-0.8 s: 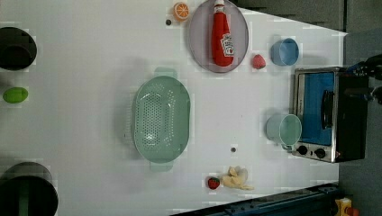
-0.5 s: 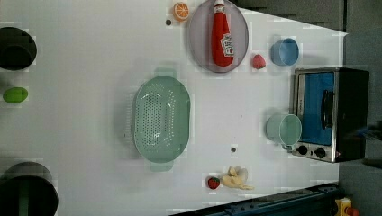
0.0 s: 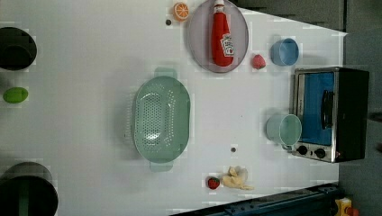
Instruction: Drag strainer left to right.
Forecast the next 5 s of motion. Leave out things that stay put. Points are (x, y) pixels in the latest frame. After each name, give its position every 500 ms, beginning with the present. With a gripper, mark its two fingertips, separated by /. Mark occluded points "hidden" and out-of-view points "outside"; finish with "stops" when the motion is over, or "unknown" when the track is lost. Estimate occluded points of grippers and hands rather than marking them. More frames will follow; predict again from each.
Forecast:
green oval strainer: (162, 119) (162, 119) (162, 119) (162, 119) (162, 119) (163, 120) (172, 124) (183, 120) (202, 122) (217, 120) (233, 119)
black two-finger gripper: (370, 116)/(374, 154) (222, 122)/(241, 153) (168, 127)/(180, 162) (154, 116)/(161, 146) (160, 110)/(165, 139) (166, 107)/(170, 136) (175, 110)/(179, 139) (191, 104)/(193, 132) (206, 105)/(210, 131) (221, 102)/(224, 127) (236, 103)/(239, 126)

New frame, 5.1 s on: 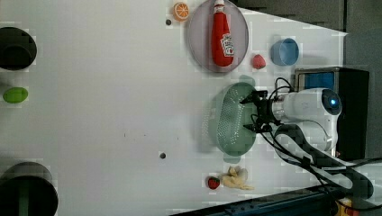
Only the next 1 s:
green oval strainer: (237, 119) (250, 120) (258, 120)
black two-finger gripper: (240, 103)/(243, 126) (252, 103)/(255, 125) (261, 103)/(265, 126)

